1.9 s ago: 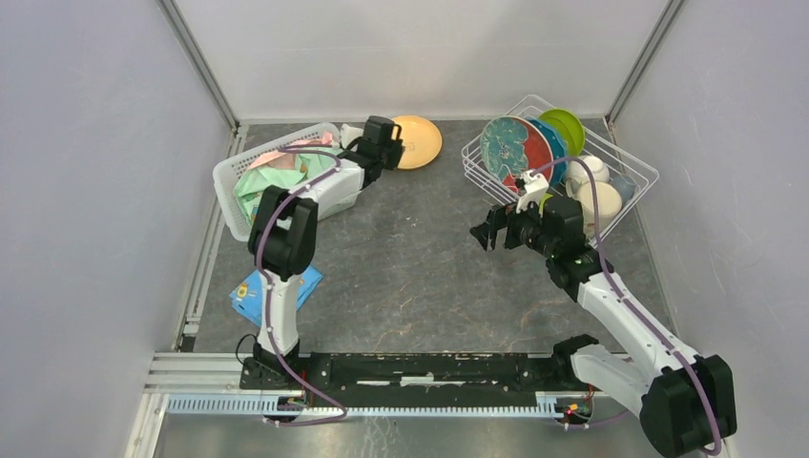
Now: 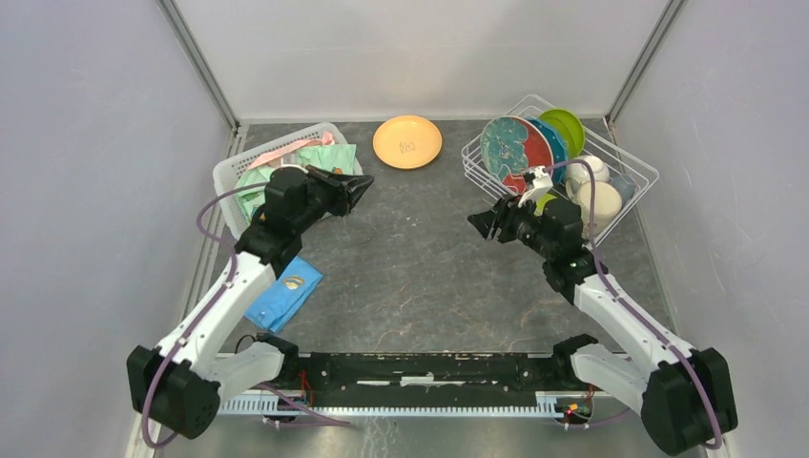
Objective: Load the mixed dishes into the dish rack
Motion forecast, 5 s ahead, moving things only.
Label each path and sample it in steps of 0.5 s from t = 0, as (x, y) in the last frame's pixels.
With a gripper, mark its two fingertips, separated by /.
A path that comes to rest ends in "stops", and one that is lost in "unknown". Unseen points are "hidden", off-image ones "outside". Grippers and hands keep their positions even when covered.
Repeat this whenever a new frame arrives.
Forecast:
left gripper: (373, 181)/(373, 177) (370, 189)/(370, 185) (367, 196)/(367, 193) (364, 204)/(364, 200) (360, 212)/(360, 208) (357, 220)/(357, 216) (354, 227)/(354, 224) stops
right gripper: (468, 218)/(485, 238) (458, 206)/(474, 224) (448, 194)/(463, 210) (439, 182)/(451, 195) (429, 170)/(440, 181) (419, 157)/(428, 167) (410, 145)/(417, 153) (403, 148)/(410, 148) (401, 159)/(407, 151) stops

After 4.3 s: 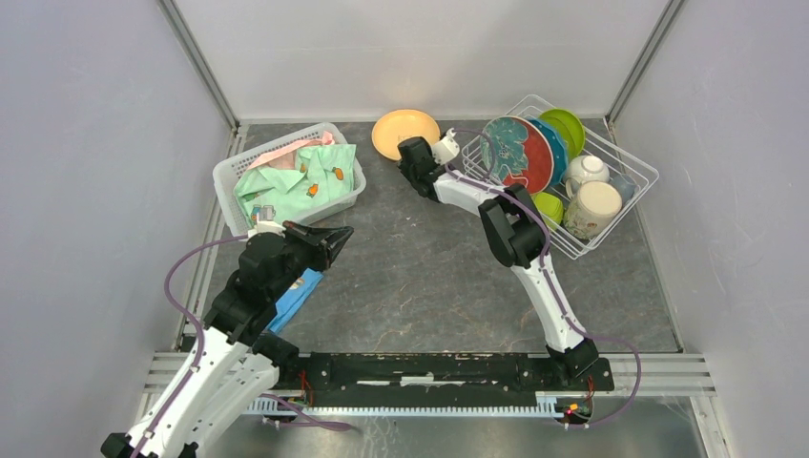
orange plate: (406, 135) (406, 135) (405, 134) (399, 134) (396, 133) (434, 78) (479, 104) (507, 120) (515, 124) (508, 140) (508, 150)
left gripper: (354, 232)/(354, 228) (355, 232)/(355, 228) (354, 231)/(354, 227) (350, 228)/(350, 224) (352, 230)/(352, 226) (356, 231)/(356, 228) (366, 238)/(366, 235) (381, 247)/(381, 244) (378, 248)/(377, 244) (373, 244)/(372, 241) (372, 244)/(371, 240)
right gripper: (399, 162)/(406, 152) (399, 160)/(405, 151) (399, 158)/(405, 150) (405, 158)/(407, 149) (413, 160)/(415, 151) (453, 119)/(456, 111) (506, 136)/(511, 126) (534, 129)/(530, 122) (536, 128)/(530, 121) (525, 139)/(518, 137) (522, 150)/(514, 149)

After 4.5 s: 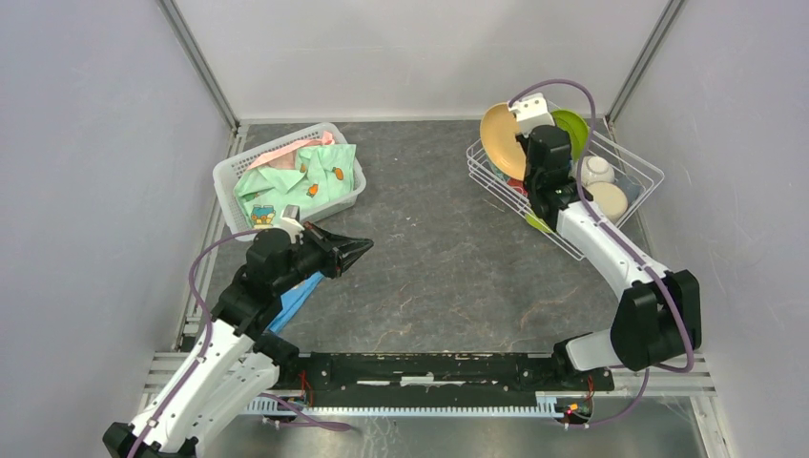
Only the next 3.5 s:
orange plate: (507, 142) (508, 150) (508, 160) (510, 166) stops
right gripper: (525, 140)/(517, 138) (522, 151)/(514, 149) (520, 159)/(512, 159) (520, 162)/(513, 162) (527, 159)/(509, 160) (528, 158)/(504, 156) (504, 208)/(504, 220) (483, 251)/(503, 275)

